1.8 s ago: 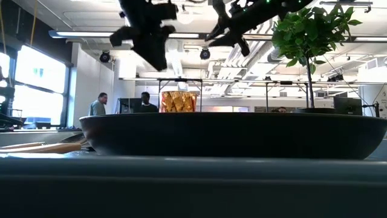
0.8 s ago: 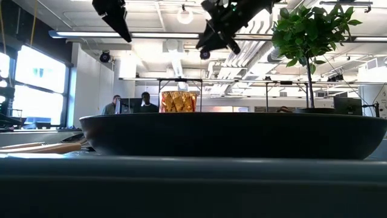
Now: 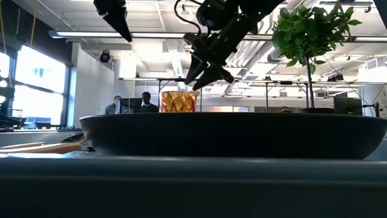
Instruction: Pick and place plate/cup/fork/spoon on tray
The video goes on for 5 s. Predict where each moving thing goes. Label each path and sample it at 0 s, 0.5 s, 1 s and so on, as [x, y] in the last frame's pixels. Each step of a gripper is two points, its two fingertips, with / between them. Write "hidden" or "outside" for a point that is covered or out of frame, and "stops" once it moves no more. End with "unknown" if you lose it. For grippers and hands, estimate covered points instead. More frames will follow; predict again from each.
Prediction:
amber faceted cup: [179, 116] [179, 116] [184, 116] [183, 111] [183, 111] [183, 103] [192, 94] [217, 88] [253, 78] [293, 86] [299, 102]
robot's right gripper: [185, 83]/[192, 88] [187, 98]/[194, 102] [191, 104]/[195, 107] [193, 106]/[193, 106] [193, 106]/[193, 106] [193, 102]/[193, 102] [198, 87]/[198, 87] [220, 83]/[220, 83] [251, 70]/[251, 70] [288, 70]/[288, 70] [302, 88]/[302, 88]

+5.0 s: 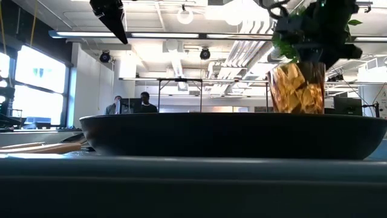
amber faceted cup: [299, 102] [295, 108] [299, 108] [300, 108] stops
robot's left gripper: [126, 44]/[126, 44] [126, 44]/[126, 44] [126, 44]/[126, 44] [126, 44]/[126, 44] [126, 44]/[126, 44] [126, 44]/[126, 44] [126, 44]/[126, 43] [124, 30]/[124, 28] [110, 26]/[110, 21] [93, 44]/[91, 40] [94, 57]/[90, 53]
robot's right gripper: [302, 88]/[302, 88] [301, 96]/[301, 96] [303, 96]/[303, 96] [304, 97]/[305, 97] [299, 95]/[306, 97] [298, 92]/[305, 95] [291, 70]/[297, 74] [266, 23]/[270, 28] outside outside outside

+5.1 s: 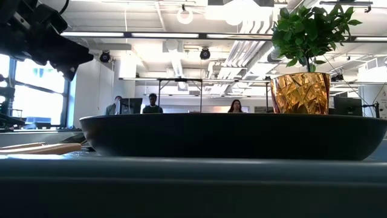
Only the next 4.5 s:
robot's right gripper: outside outside outside/[312, 1] [324, 21]/[317, 29] [323, 46]/[319, 51] [320, 52]/[319, 53] stops

